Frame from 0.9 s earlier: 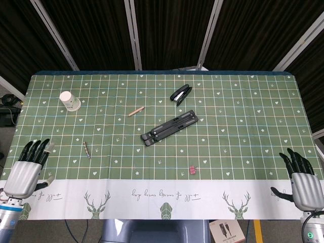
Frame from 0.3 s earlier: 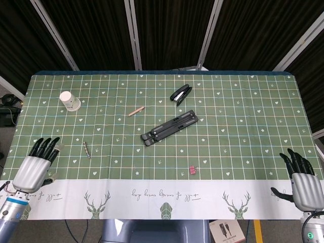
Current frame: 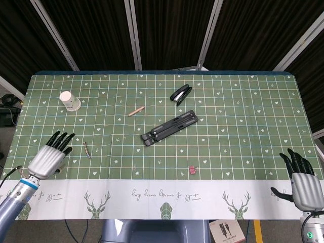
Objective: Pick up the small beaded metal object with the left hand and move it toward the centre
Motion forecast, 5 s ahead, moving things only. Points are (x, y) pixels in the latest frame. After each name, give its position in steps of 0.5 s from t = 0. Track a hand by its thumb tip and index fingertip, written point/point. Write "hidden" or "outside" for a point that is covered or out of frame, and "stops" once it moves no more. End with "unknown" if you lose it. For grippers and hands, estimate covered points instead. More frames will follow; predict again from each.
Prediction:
small beaded metal rod: (87, 150) hidden hidden hidden hidden hidden hidden hidden hidden (116, 157) (128, 163)
left robot hand: (64, 164)/(70, 151) (83, 160)/(90, 157) (87, 159)/(93, 157) (87, 158)/(93, 156) (88, 157)/(94, 155) (89, 156)/(94, 154) (88, 156)/(93, 154) (89, 153)/(94, 149) (102, 155)/(105, 149) (117, 159)/(119, 153) (128, 166)/(130, 159)

